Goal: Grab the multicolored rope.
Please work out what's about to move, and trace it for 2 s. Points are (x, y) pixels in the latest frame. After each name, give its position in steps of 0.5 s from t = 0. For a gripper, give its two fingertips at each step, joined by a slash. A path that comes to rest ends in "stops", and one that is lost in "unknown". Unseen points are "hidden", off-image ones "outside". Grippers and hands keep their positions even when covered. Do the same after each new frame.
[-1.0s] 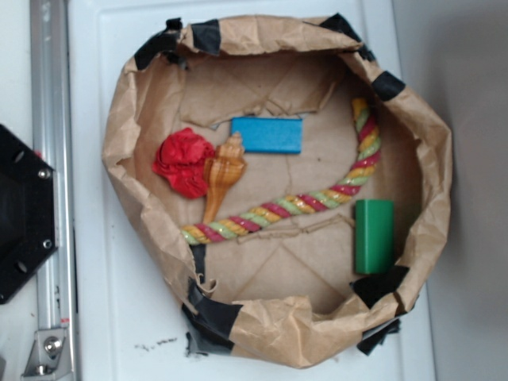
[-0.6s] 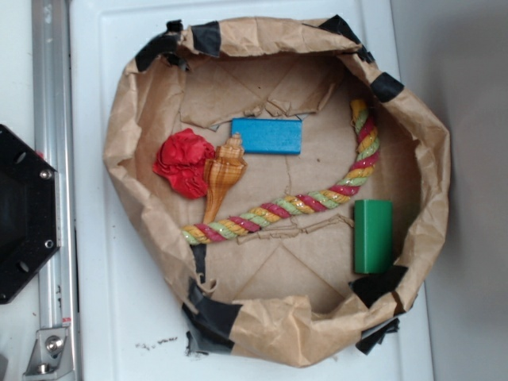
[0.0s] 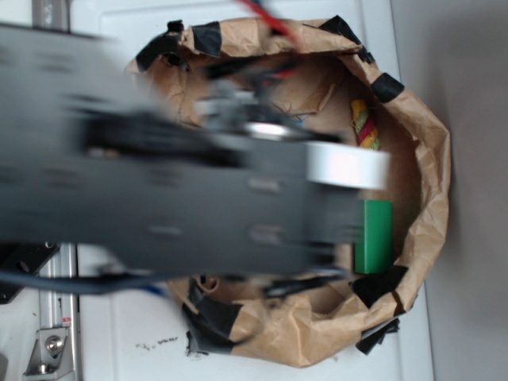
multicolored rope: (308, 198) (308, 198) (308, 198) (288, 179) (268, 159)
robot gripper: (260, 147)/(268, 242) (292, 163)/(300, 226) (324, 179)/(332, 210) (303, 160)/(308, 186) (282, 141)/(283, 162)

